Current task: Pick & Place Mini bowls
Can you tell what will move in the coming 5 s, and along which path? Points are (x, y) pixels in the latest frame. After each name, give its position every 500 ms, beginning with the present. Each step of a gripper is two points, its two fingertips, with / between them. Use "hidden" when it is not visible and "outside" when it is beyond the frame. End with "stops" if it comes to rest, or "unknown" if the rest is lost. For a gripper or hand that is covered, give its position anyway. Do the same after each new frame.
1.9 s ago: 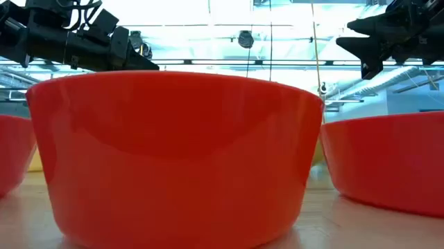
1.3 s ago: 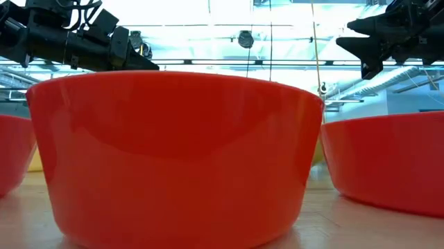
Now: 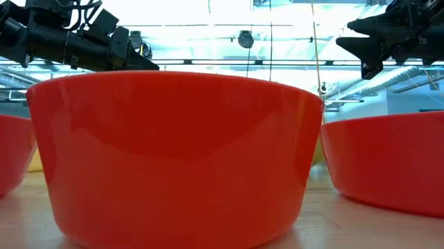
robot's left gripper: (154, 72)/(160, 67) (154, 72)/(160, 67) (154, 72)/(160, 67) (154, 72)/(160, 67) (154, 72)/(160, 67) (154, 72)/(160, 67) (154, 72)/(160, 67) (155, 60)/(161, 53) (164, 36)/(170, 26) (168, 31)/(172, 19) (169, 42)/(173, 28)
robot's right gripper: (342, 35)/(334, 48) (342, 35)/(334, 48) (342, 35)/(334, 48) (342, 35)/(334, 48) (342, 35)/(334, 48) (342, 35)/(334, 48) (343, 23)/(335, 37) (337, 17)/(331, 31) (317, 42)/(319, 47) (308, 62)/(311, 66) (329, 101)/(333, 104)

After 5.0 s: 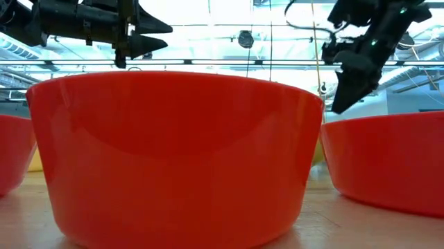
yellow mini bowl: hidden hidden hidden hidden (327, 115) (288, 88) (270, 82) (270, 87) hidden hidden hidden
robot's right gripper: (329, 101)/(333, 104) (332, 126)/(338, 126) (326, 140)/(333, 140) (336, 147)/(337, 146) (312, 103)/(312, 103) (266, 58)/(266, 58) (259, 83)/(259, 83) (260, 84)/(260, 84) (259, 91)/(259, 91) (252, 88)/(255, 89) (252, 80)/(257, 80)

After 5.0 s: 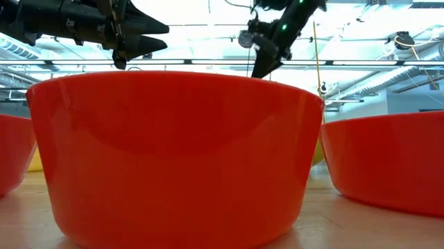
robot's left gripper: (168, 43)/(169, 28) (168, 45)/(169, 31) (168, 47)/(169, 32) (168, 47)/(169, 33) (168, 48)/(169, 34) (167, 50)/(169, 36) stops
robot's right gripper: (252, 80)/(257, 80) (270, 24)/(273, 37) (337, 65)/(341, 83) (366, 68)/(370, 88) (408, 104)/(409, 113) (387, 82)/(389, 97) (397, 109)/(395, 118) (405, 126)/(401, 127) (443, 129)/(439, 128) (434, 129)/(434, 129) (369, 92)/(369, 92)

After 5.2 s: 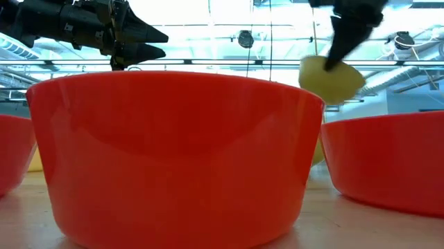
yellow mini bowl: (330, 80) (272, 54) (268, 59) (267, 67) (266, 74) (262, 74) (261, 76) (261, 77) (263, 80) stops
robot's right gripper: (329, 67)/(329, 67) (271, 45)/(271, 45) (261, 55)/(261, 55) (259, 66)/(259, 66) (258, 65)/(259, 65) (255, 62)/(255, 62) (253, 66)/(253, 66) (253, 66)/(253, 66) (256, 69)/(256, 69) (253, 68)/(254, 68) (251, 67)/(254, 68)

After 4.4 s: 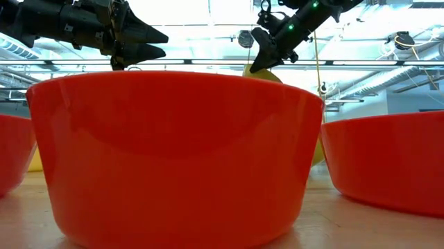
robot's left gripper: (167, 51)/(168, 38) (167, 51)/(168, 38) (168, 41)/(170, 34) (172, 52)/(176, 47) (110, 95)/(117, 94) (97, 119)/(106, 123) (104, 142)/(112, 146) (105, 147)/(109, 149) (98, 142)/(98, 142) (140, 91)/(140, 91) (193, 65)/(194, 65)
robot's right gripper: (253, 68)/(254, 68) (251, 68)/(254, 69) (252, 34)/(254, 36) outside outside outside outside outside outside stops

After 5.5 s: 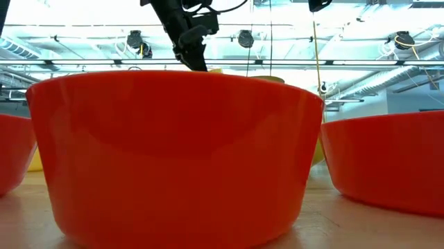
robot's left gripper: (207, 79)/(208, 79) (208, 79)/(208, 79) (207, 80)/(208, 79) (191, 55)/(193, 55) (179, 93)/(182, 93) (192, 96)/(194, 95) (192, 90)/(194, 90) (176, 67)/(177, 63) (150, 78)/(146, 73) (138, 99)/(130, 95) (136, 123)/(128, 123)

